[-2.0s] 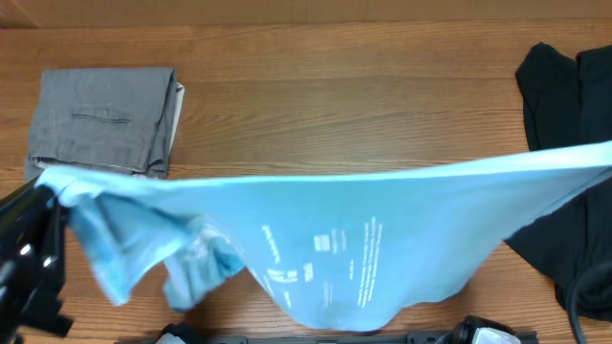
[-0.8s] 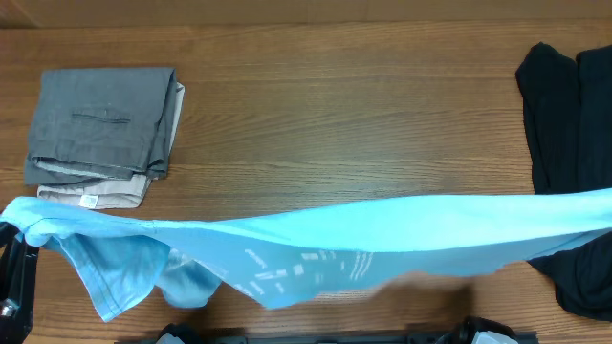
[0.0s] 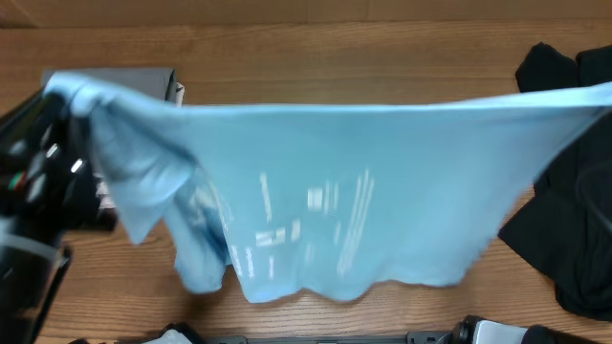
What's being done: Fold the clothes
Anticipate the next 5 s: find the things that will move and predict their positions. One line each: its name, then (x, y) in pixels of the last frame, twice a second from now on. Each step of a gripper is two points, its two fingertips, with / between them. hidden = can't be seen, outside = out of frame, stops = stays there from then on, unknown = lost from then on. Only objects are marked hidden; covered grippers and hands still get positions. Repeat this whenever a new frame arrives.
light blue t-shirt: (325, 182) (296, 201) (295, 245) (359, 212) (357, 181) (350, 150) (349, 144) stops
robot's left gripper: (83, 77)/(83, 77) outside outside (221, 52)/(221, 52) (214, 19)/(215, 19) (244, 45)/(244, 45) (235, 27)/(236, 27) (208, 33)/(248, 25) (170, 29)/(204, 19) (188, 78)/(230, 70) (207, 115)/(246, 109)
robot's right gripper: outside outside outside (564, 88)/(565, 89) (535, 72)/(535, 72) (492, 57)/(492, 57) (481, 36)/(487, 40) (462, 49)/(497, 68) (517, 56)/(556, 83) (509, 135)/(509, 135) (484, 186)/(484, 186)

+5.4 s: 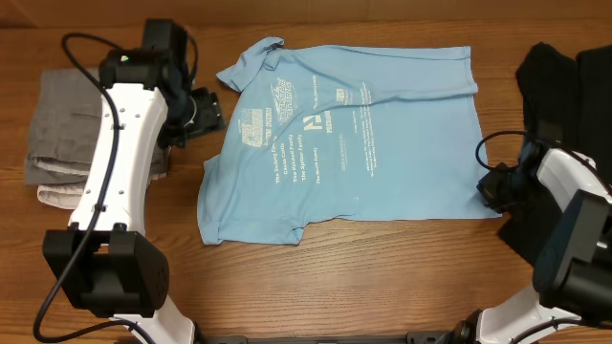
robot's left gripper: (186, 139)/(220, 126) (184, 159)/(215, 146) (212, 171)/(219, 169) (215, 163)/(222, 162) (220, 162)/(225, 161) (220, 162)/(223, 162) (185, 174)/(185, 174) (173, 141)/(179, 139) (167, 110)/(180, 105) (204, 108)/(222, 104) (256, 106)/(261, 105)
robot's right gripper: (487, 205)/(487, 205) (516, 210)/(516, 210) (516, 210)/(516, 210) (516, 210)/(516, 210) (516, 210)/(516, 210) (515, 210)/(516, 210) (515, 209)/(516, 211) (515, 208)/(516, 211) (504, 198)/(522, 224) (448, 139)/(484, 166) (434, 126)/(467, 151)

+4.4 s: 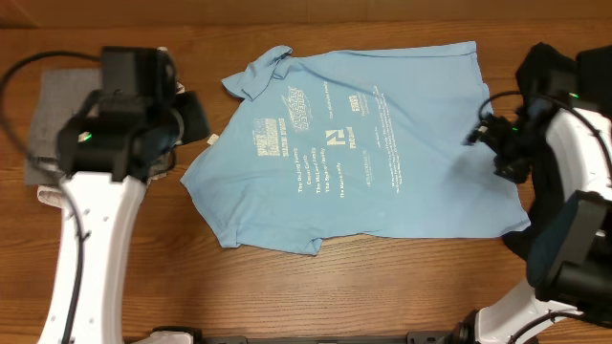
robot's left gripper: (188, 117)/(206, 112) (249, 112)/(257, 110) (260, 98)/(274, 96) (239, 89)/(255, 85) (238, 89)/(254, 84) (246, 81)/(255, 77) (244, 83)/(255, 78) (242, 84)/(254, 79) (241, 88)/(254, 83) (245, 96)/(258, 91) (246, 93)/(258, 88)
robot's right gripper: (460, 143)/(494, 170) (438, 132)/(472, 156) (419, 122)/(451, 145) stops

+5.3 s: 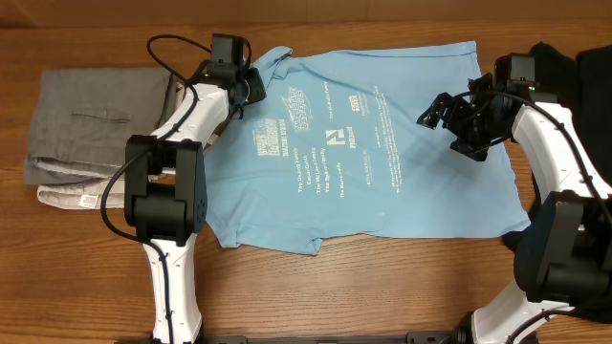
robot's left gripper: (246, 91)/(258, 87) (250, 86)/(254, 85) (248, 62)/(248, 62) (217, 5)/(220, 5) (196, 40)/(226, 37) (232, 66)/(232, 66) (246, 85)/(246, 85) (234, 91)/(234, 91) (198, 67)/(200, 67) (226, 75)/(226, 75) (233, 91)/(234, 91)

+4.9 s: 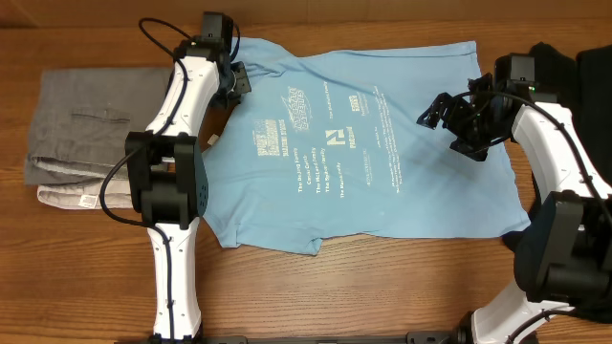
robot's left gripper: (233, 93)/(233, 93) (225, 92)/(225, 92) (224, 88)/(224, 88) (219, 91)/(219, 91) (214, 88)/(214, 88) (221, 86)/(221, 86) (229, 87)/(229, 87) (226, 90)/(226, 90) (201, 80)/(201, 80) (203, 38)/(209, 38) (220, 30)/(224, 29)

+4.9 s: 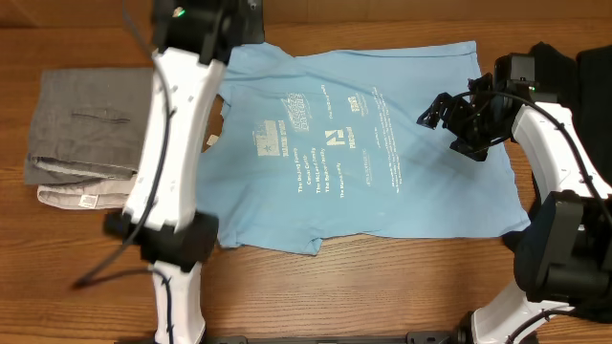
robot's left gripper: (226, 21)/(229, 21) (228, 82)/(238, 81) (205, 241)/(224, 238) (228, 271)/(255, 265) (223, 268)/(246, 257) (233, 252)/(250, 240) (248, 244)/(262, 235) (248, 252)/(258, 245) (232, 253)/(248, 246) (222, 250)/(239, 245) (230, 247)/(230, 247)

